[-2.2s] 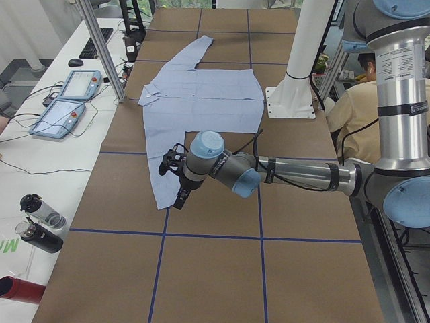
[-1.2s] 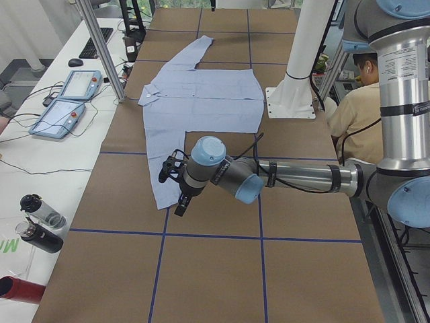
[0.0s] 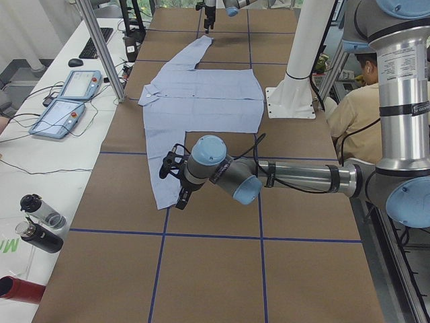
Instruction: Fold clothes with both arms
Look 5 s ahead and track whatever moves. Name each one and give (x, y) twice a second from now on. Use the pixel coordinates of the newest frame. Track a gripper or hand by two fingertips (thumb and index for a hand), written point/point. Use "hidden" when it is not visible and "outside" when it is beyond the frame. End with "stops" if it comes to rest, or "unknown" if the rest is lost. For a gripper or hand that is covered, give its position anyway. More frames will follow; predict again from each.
robot's right gripper: (208, 33)/(212, 29) (206, 35)/(211, 31) (209, 36)/(214, 32) (210, 39)/(215, 34) (211, 40)/(216, 36) (210, 41)/(215, 37) (211, 41)/(213, 39) (210, 39)/(210, 39) (200, 38)/(201, 38) (189, 49)/(189, 49) (185, 69)/(186, 69)

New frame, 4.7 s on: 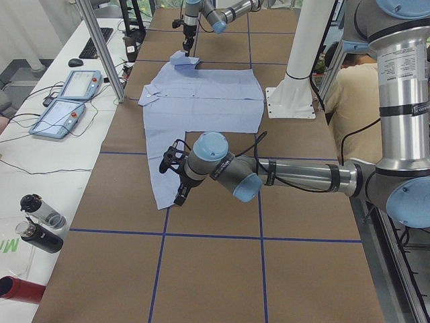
robot's left gripper: (177, 200)/(187, 179) (177, 198)/(187, 177) (177, 196)/(187, 176) (177, 196)/(187, 175) (177, 196)/(187, 176) (170, 202)/(178, 181) (167, 205)/(173, 185) (167, 200)/(168, 181) (171, 197)/(171, 178) (174, 205)/(173, 188) (175, 206)/(174, 195)
robot's right gripper: (187, 56)/(188, 56) (183, 75)/(184, 75) (182, 86)/(182, 86) (182, 90)/(183, 90) (179, 97)/(182, 93) (181, 94)/(187, 88) (193, 84)/(198, 78) (195, 77)/(199, 71) (196, 73)/(201, 68) stops

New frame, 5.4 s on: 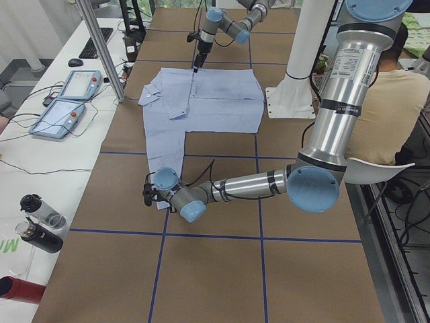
light blue shirt: (193, 114) (193, 114) (193, 114) (193, 113) (195, 111) (196, 109) (197, 106) (199, 103) (202, 100) stops
seated person's hand: outside outside outside outside outside (365, 91)/(360, 87) (367, 90)/(363, 86) (372, 89)/(368, 85) (376, 88)/(372, 84) stops
robot's left gripper: (175, 205)/(174, 197) (175, 204)/(174, 198) (175, 204)/(175, 199) (175, 203)/(175, 200) (175, 193)/(175, 193) (166, 159)/(166, 159) (159, 112)/(159, 111) (172, 81)/(172, 81) (183, 66)/(183, 66) (190, 64)/(190, 64) (199, 62)/(199, 62)
robot's right gripper: (196, 72)/(200, 67) (195, 72)/(200, 67) (195, 71)/(200, 66) (195, 71)/(200, 66) (194, 69)/(199, 64) (192, 60)/(198, 56) (190, 54)/(196, 50) (187, 41)/(194, 37) (187, 36)/(194, 32) stops

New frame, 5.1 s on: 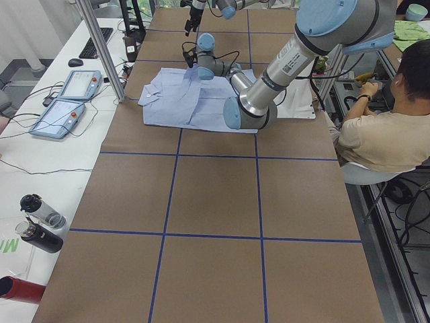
seated person's hand: (378, 87)/(374, 83) (379, 87)/(375, 83) (380, 88)/(375, 83) (377, 91)/(372, 86) (372, 96)/(367, 92) (368, 99)/(362, 94) (365, 97)/(360, 93) (364, 95)/(359, 91) (362, 94)/(358, 90) (369, 96)/(363, 91) (369, 93)/(363, 88)
robot's left gripper: (199, 62)/(199, 62) (201, 62)/(201, 62) (203, 62)/(200, 56) (206, 63)/(200, 49) (214, 72)/(209, 56) (217, 78)/(214, 61) stops
robot's right gripper: (187, 36)/(194, 32) (187, 36)/(194, 32) (188, 36)/(194, 32) (192, 38)/(199, 35) (214, 51)/(221, 48) (237, 63)/(245, 58) (242, 66)/(251, 63) (244, 69)/(252, 66) (247, 71)/(254, 68) (248, 71)/(253, 69) (251, 71)/(252, 70)

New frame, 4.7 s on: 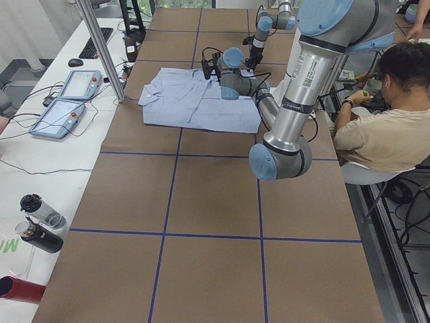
seated person's hand: (372, 97)/(364, 92) (367, 91)/(362, 86) (364, 90)/(358, 86) (362, 92)/(357, 87) (368, 97)/(364, 92) (370, 102)/(365, 96) (368, 105)/(364, 99) (367, 108)/(362, 102) stops
robot's left gripper: (218, 80)/(214, 63) (218, 80)/(214, 64) (226, 91)/(220, 76) (244, 117)/(237, 103) (252, 129)/(245, 116) (255, 135)/(249, 124) (258, 135)/(253, 128) (257, 133)/(255, 131) (254, 128)/(254, 128) (256, 120)/(256, 120) (255, 106)/(255, 106)
robot's right gripper: (249, 71)/(253, 69) (251, 71)/(252, 70) (252, 70)/(252, 70) (252, 70)/(252, 70) (252, 70)/(252, 70) (252, 70)/(252, 70) (252, 70)/(252, 70) (252, 70)/(252, 70) (252, 69)/(252, 69) (253, 66)/(253, 65) (249, 59)/(250, 59)

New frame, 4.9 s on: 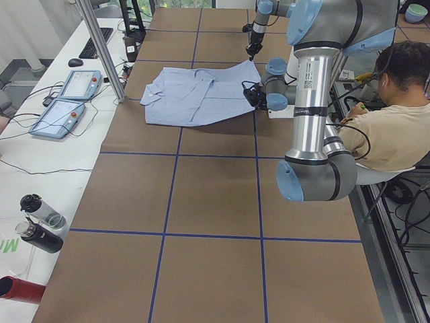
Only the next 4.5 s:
light blue shirt: (201, 94) (196, 95) (190, 96) (186, 96) (184, 96) (182, 96) (179, 95) stops
robot's left gripper: (256, 108)/(256, 108) (240, 98)/(240, 98) (223, 99)/(223, 99) (209, 100)/(209, 99) (192, 100)/(192, 100) (175, 103)/(175, 103) (158, 104)/(158, 104) (149, 109)/(149, 109) (147, 113)/(146, 113) (146, 114)/(146, 114)
robot's right gripper: (251, 60)/(251, 60) (238, 53)/(238, 53) (229, 47)/(229, 47) (216, 47)/(217, 47) (210, 48)/(210, 48) (199, 48)/(199, 48) (188, 50)/(188, 49) (179, 55)/(179, 55) (174, 59)/(174, 59) (171, 62)/(172, 62)

